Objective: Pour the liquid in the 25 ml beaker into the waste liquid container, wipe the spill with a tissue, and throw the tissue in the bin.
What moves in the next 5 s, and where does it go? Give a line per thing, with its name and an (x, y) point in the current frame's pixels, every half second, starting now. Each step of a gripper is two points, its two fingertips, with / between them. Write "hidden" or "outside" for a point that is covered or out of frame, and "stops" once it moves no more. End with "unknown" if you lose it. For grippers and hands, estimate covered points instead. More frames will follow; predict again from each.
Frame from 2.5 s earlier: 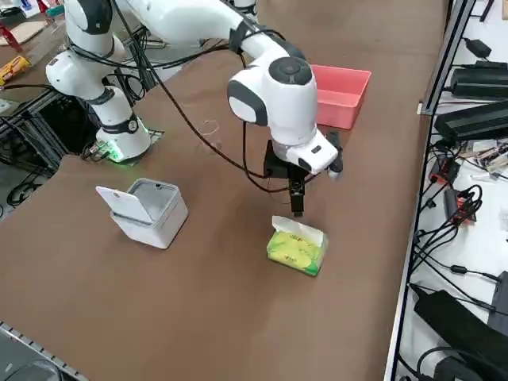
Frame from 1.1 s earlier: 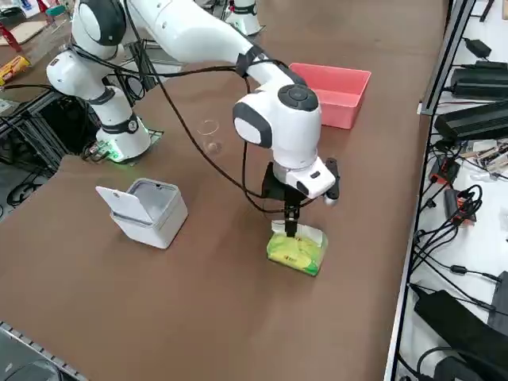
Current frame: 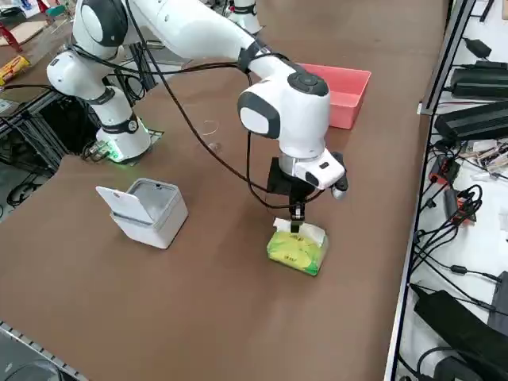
white tissue: (299, 233) (299, 205) (299, 177) (304, 149) (315, 121) (321, 107) (325, 110) (322, 113) (320, 117) (318, 120) (316, 121)
gripper: (294, 227)/(294, 227) (287, 213)/(287, 212) (290, 169)/(290, 169) (305, 124)/(305, 124) (316, 96)/(316, 95) (319, 89)/(319, 89) (324, 93)/(324, 92) (322, 100)/(322, 99) (319, 105)/(319, 104) (314, 111)/(314, 111) (311, 116)/(311, 116)

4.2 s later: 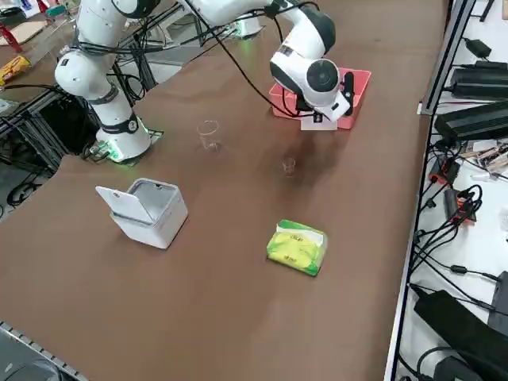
gripper: (317, 107)/(317, 107) (312, 114)/(312, 113) (309, 117)/(309, 117) (307, 120)/(307, 120) (305, 124)/(305, 124) stops

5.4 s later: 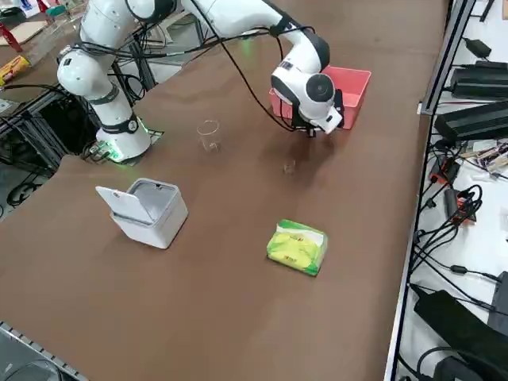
white tissue: (317, 125) (319, 126) (317, 126) (297, 123) (277, 121) (254, 130) (230, 144) (206, 158) (202, 160) (198, 162) (194, 164)
gripper: (308, 126)/(308, 126) (317, 132)/(317, 131) (315, 132)/(315, 132) (307, 111)/(307, 111) (282, 102)/(282, 101) (229, 121)/(229, 120) (186, 148)/(186, 147) (200, 142)/(200, 142) (205, 139)/(205, 138) (201, 145)/(202, 144) (187, 150)/(187, 149)

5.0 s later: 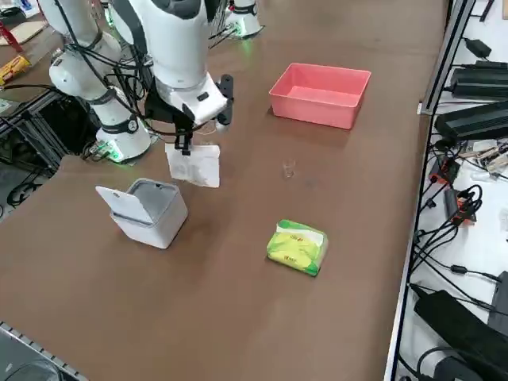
white tissue: (194, 164) (183, 168) (173, 173) (164, 177) (156, 181) (151, 189) (148, 196) (151, 200) (152, 203) hidden hidden
gripper: (187, 150)/(187, 149) (173, 159)/(173, 158) (160, 166)/(160, 165) (147, 172)/(148, 171) (142, 175)/(142, 175) (136, 182)/(137, 180) (132, 190)/(139, 174) (133, 196)/(145, 168) (148, 180)/(161, 152) (170, 132)/(183, 105) (188, 76)/(208, 55)

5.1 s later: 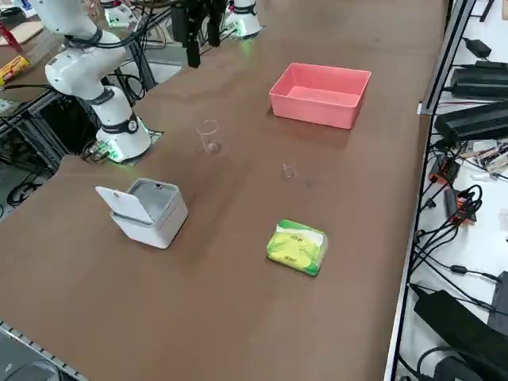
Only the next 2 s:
gripper: (194, 66)/(215, 46) (209, 55)/(230, 36) (231, 48)/(249, 31) (242, 62)/(258, 44) (246, 67)/(262, 49)

